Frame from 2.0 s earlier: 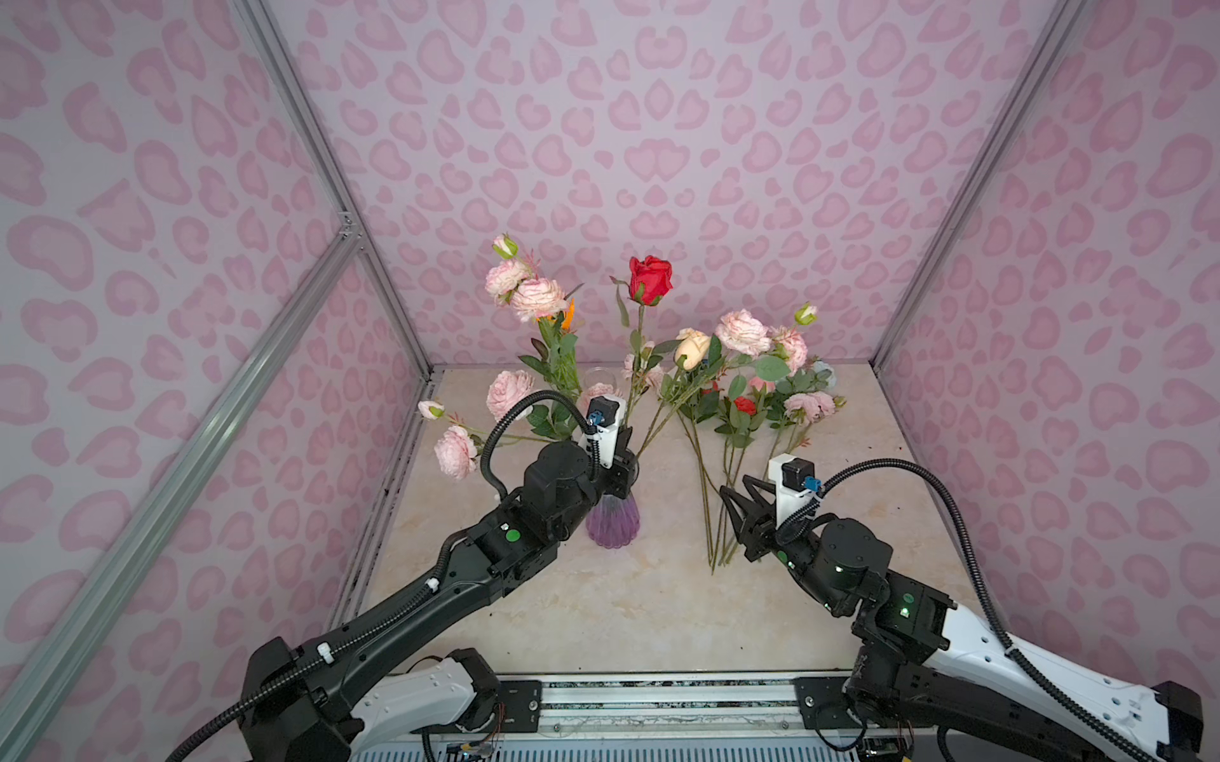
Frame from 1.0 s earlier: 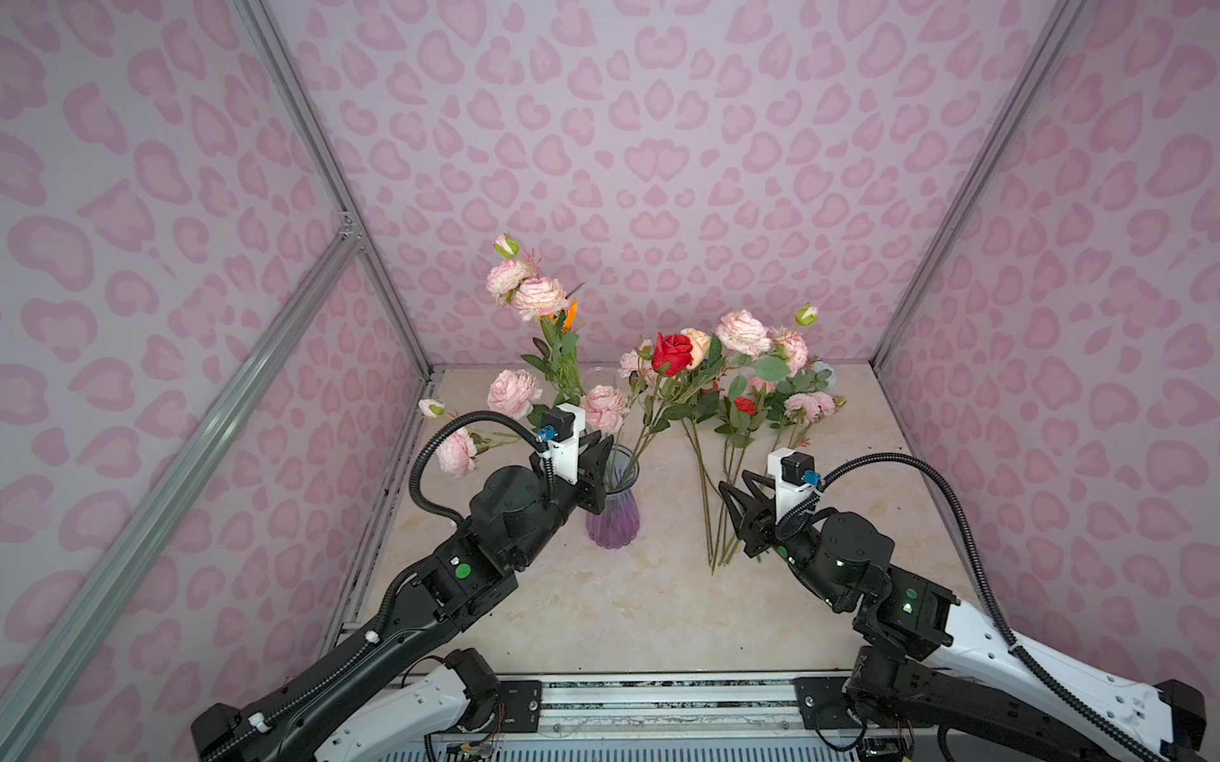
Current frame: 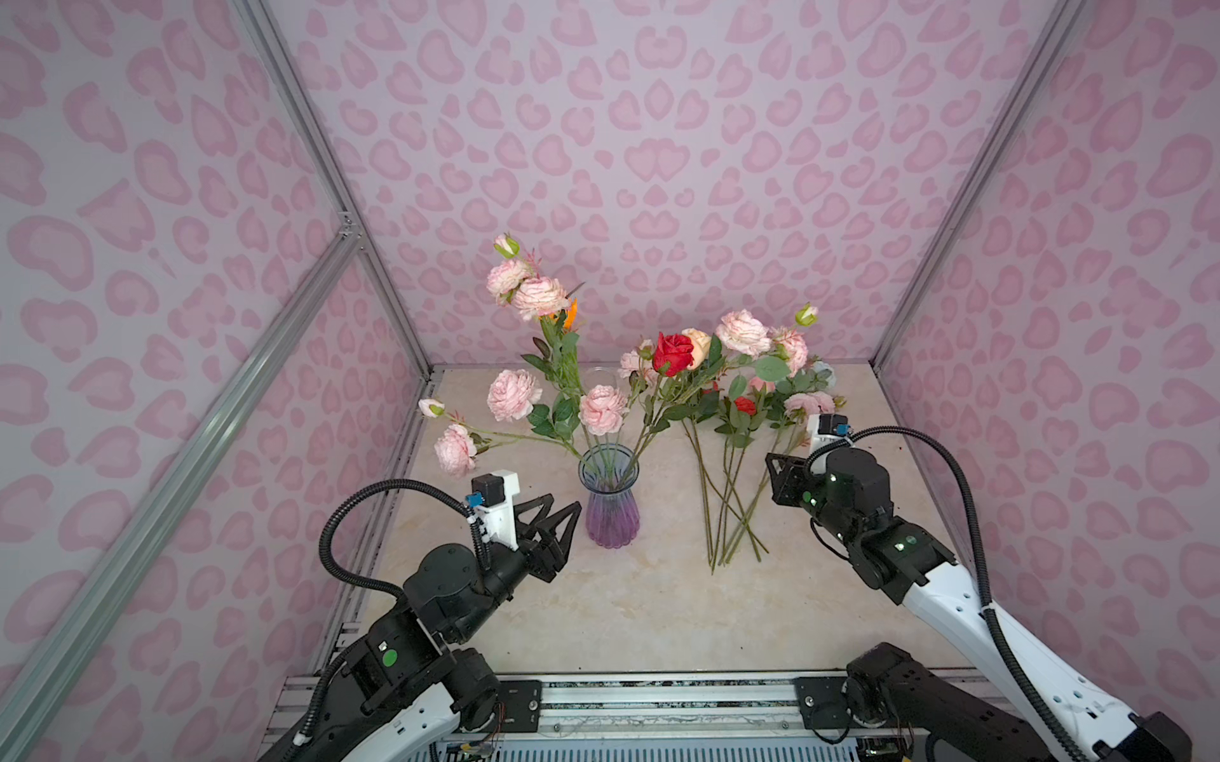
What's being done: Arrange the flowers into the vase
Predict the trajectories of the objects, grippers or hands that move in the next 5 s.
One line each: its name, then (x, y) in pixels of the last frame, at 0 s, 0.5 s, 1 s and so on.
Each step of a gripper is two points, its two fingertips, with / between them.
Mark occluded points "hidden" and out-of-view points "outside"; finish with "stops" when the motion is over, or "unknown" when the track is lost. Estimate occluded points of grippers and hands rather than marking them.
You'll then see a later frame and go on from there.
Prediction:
red rose stem: (656, 394) (656, 394) (656, 394) (656, 394) (638, 388) (612, 373) (589, 360) stops
purple glass vase: (610, 497) (610, 497) (610, 497) (610, 497) (595, 489) (576, 477) (559, 467) (553, 465) stops
robot's left gripper: (553, 497)/(579, 504) (551, 509)/(575, 503) (530, 544)/(555, 534) (530, 541)/(556, 532) (527, 541)/(554, 532) (524, 544)/(550, 535) (522, 546)/(548, 537) (520, 554)/(547, 543) (552, 539)/(577, 532) (563, 524)/(587, 521) (562, 524)/(586, 519)
robot's right gripper: (767, 457)/(778, 458) (698, 464)/(715, 464) (657, 523)/(672, 521) (640, 525)/(653, 525) (624, 520)/(635, 520) (604, 506)/(615, 506) (589, 492)/(599, 492) (584, 494)/(595, 494) (622, 495)/(633, 495) (647, 485)/(658, 486) (654, 483)/(664, 484)

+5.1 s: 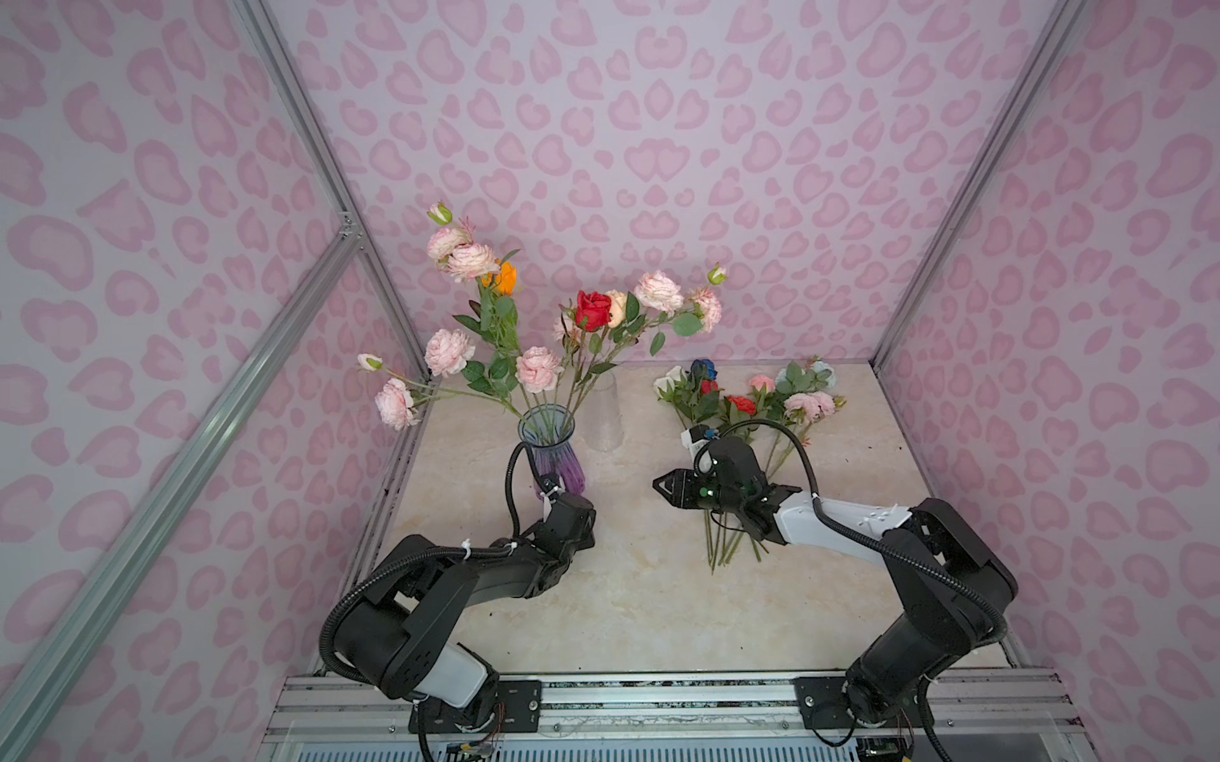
red rose stem: (581, 352) (579, 351) (579, 351) (575, 352) (569, 354) (565, 348) (560, 339) stops
purple glass vase: (551, 455) (547, 446) (547, 440) (546, 436) (545, 431) (543, 425) (539, 417) stops
robot's left gripper: (560, 522)/(583, 516) (554, 510)/(577, 502) (556, 503)/(578, 494) (551, 495)/(572, 484) (549, 489)/(569, 477) (545, 483)/(565, 471) (544, 475)/(563, 462) (545, 468)/(563, 455) (544, 478)/(567, 463) (538, 493)/(562, 478) (533, 513)/(558, 499)
robot's right gripper: (654, 483)/(665, 484) (659, 484)/(669, 484) (662, 485)/(673, 485) (666, 484)/(676, 485) (669, 484)/(680, 485) (671, 483)/(682, 483) (674, 481)/(685, 481) (673, 469)/(685, 469) (650, 420)/(666, 422) (623, 376)/(640, 380) (606, 373)/(624, 377)

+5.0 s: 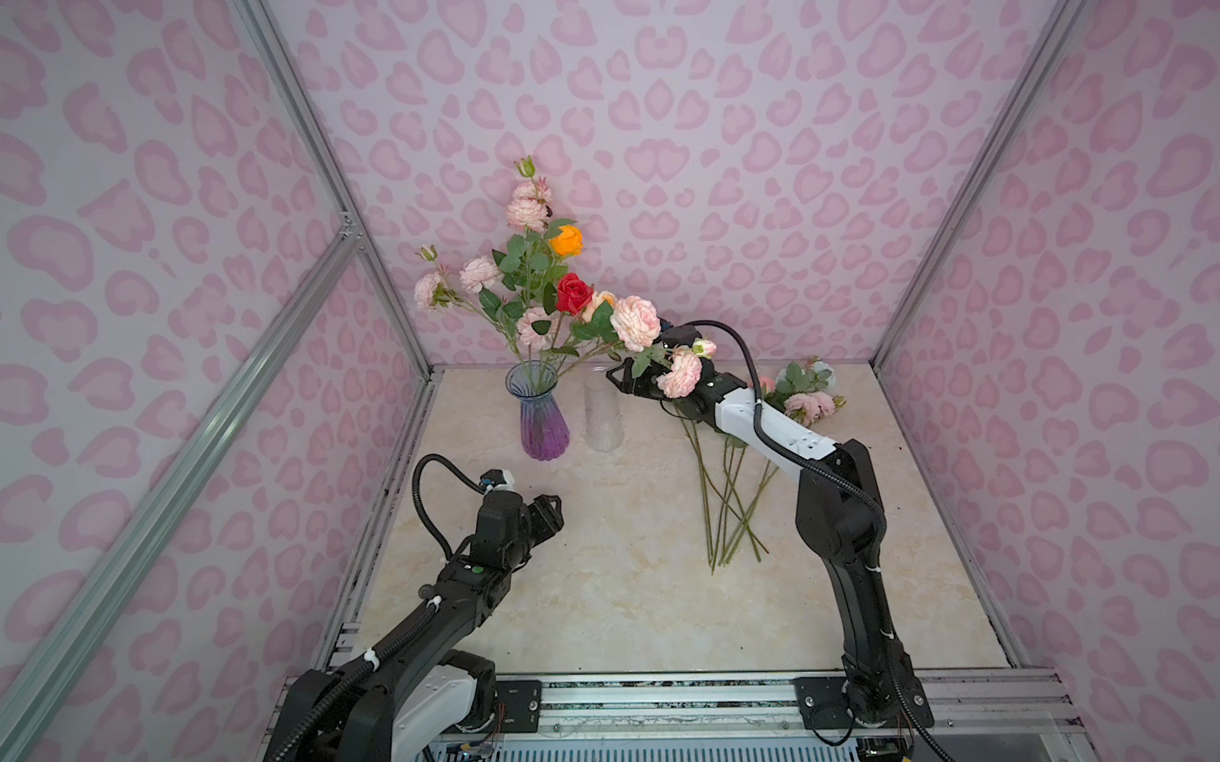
clear glass vase: (602, 408) (602, 408) (603, 411) (604, 415) (606, 417) (602, 427) (623, 433) (665, 469) (681, 511) (673, 526) (673, 528)
robot's right gripper: (606, 373)/(624, 377) (601, 376)/(617, 378) (604, 377)/(616, 378) (610, 381)/(622, 382) (615, 389)/(626, 389) (629, 404)/(633, 404) (654, 413)/(656, 413) (694, 445)/(697, 445) (705, 481)/(708, 480) (684, 497)/(686, 495) (689, 490)/(702, 479)

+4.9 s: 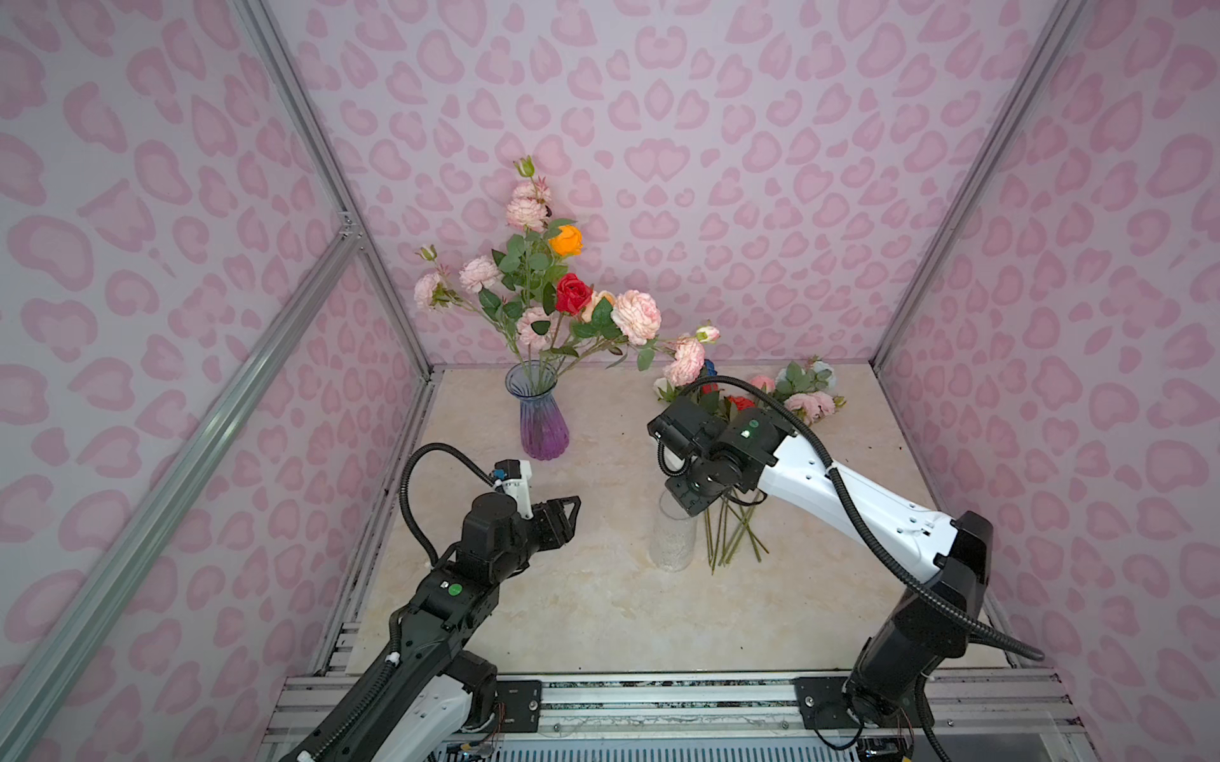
pink peony stem: (787, 446) (787, 446) (787, 446) (787, 446) (787, 446) (790, 433) (803, 401) (822, 366) (827, 321) (752, 270) (671, 312)
robot's left gripper: (553, 506)/(579, 500) (541, 489)/(568, 490) (550, 509)/(581, 509) (564, 514)/(595, 509) (589, 507)/(620, 507) (588, 503)/(619, 505) (585, 501)/(615, 504) (579, 499)/(607, 506) (569, 495)/(598, 507) (554, 463)/(588, 474) (575, 457)/(608, 471)
robot's right gripper: (685, 494)/(698, 483) (789, 459)/(802, 458) (745, 455)/(756, 458) (767, 455)/(771, 456) (775, 465)/(782, 469) (778, 464)/(779, 464) (797, 427)/(799, 427) (815, 419)/(817, 419) (796, 401)/(798, 401) (718, 368)/(719, 367) (670, 396)/(672, 395)

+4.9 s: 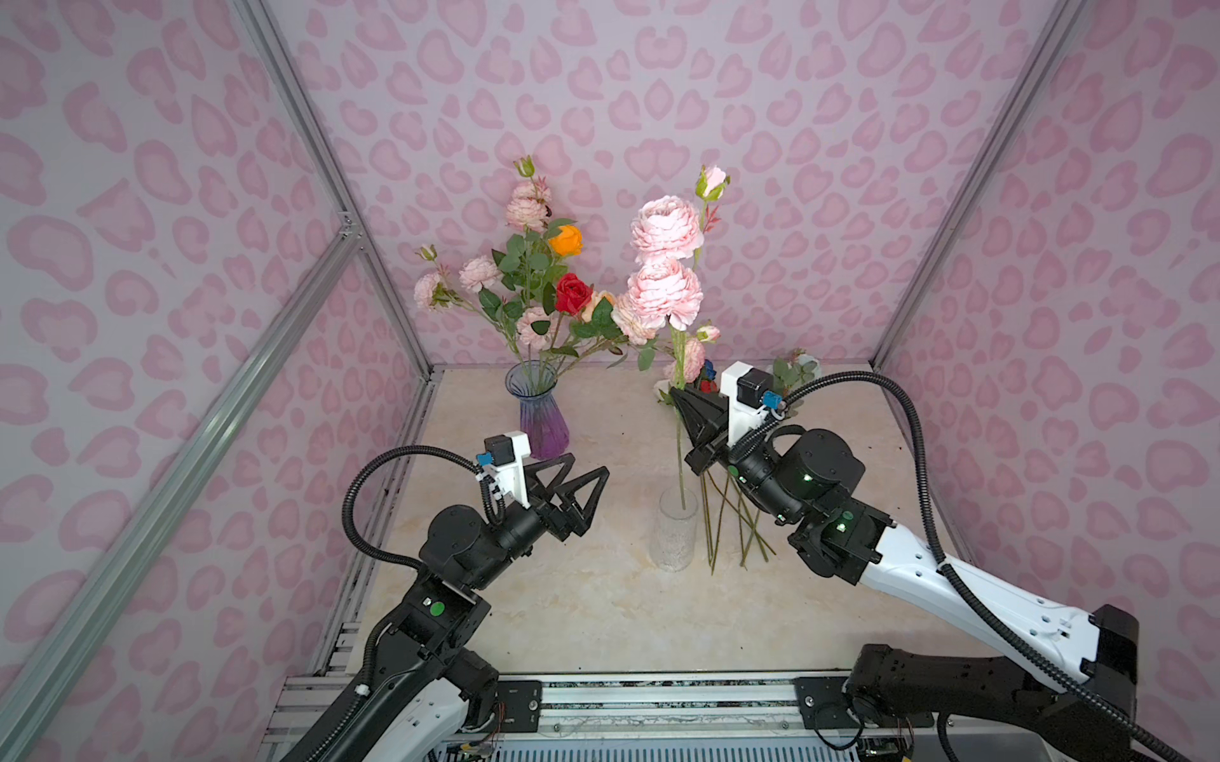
pink peony stem: (673, 305) (655, 358) (645, 391) stops
light blue peony stem: (778, 413) (778, 413) (778, 413) (778, 413) (778, 413) (778, 413) (778, 413) (779, 415) (791, 408) (827, 350) (822, 282)
robot's left gripper: (574, 457)/(606, 471) (588, 465)/(621, 474) (599, 461)/(633, 470) (609, 458)/(644, 468) (618, 455)/(653, 468) (602, 459)/(638, 473) (574, 511)/(606, 518) (584, 526)/(615, 529) (592, 511)/(624, 518) (579, 492)/(611, 511) (582, 497)/(612, 517)
robot's right gripper: (674, 389)/(675, 388) (665, 439)/(667, 438) (661, 456)/(662, 455) (662, 463)/(666, 460) (663, 468)/(670, 462) (681, 461)/(694, 452) (786, 424)/(800, 428) (759, 462)/(771, 467) (774, 449)/(775, 450) (798, 422)/(799, 422) (772, 409)/(774, 409)

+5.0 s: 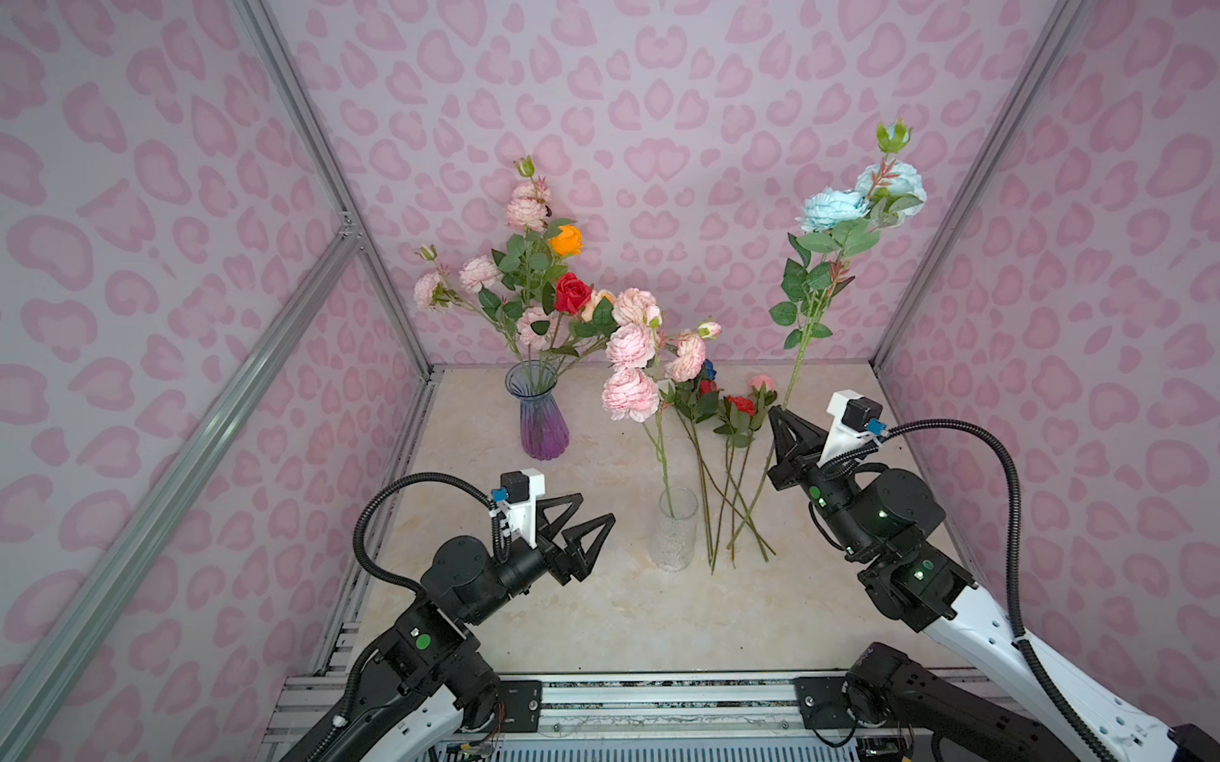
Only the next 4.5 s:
light blue peony stem: (822, 282) (789, 208) (713, 282) (695, 318) (689, 342) (694, 353) stops
robot's left gripper: (582, 497)/(612, 517) (589, 473)/(618, 496) (589, 477)/(618, 500) (592, 480)/(622, 502) (594, 483)/(624, 504) (594, 483)/(625, 504) (595, 485)/(625, 506) (568, 489)/(600, 495) (562, 533)/(595, 522) (573, 526)/(609, 516)
robot's right gripper: (772, 409)/(774, 409) (728, 369)/(729, 368) (693, 408)/(694, 407) (682, 436)/(683, 435) (679, 448)/(682, 447) (678, 453)/(684, 450) (677, 455)/(685, 451) (726, 435)/(743, 431) (735, 436)/(748, 439) (723, 462)/(732, 465)

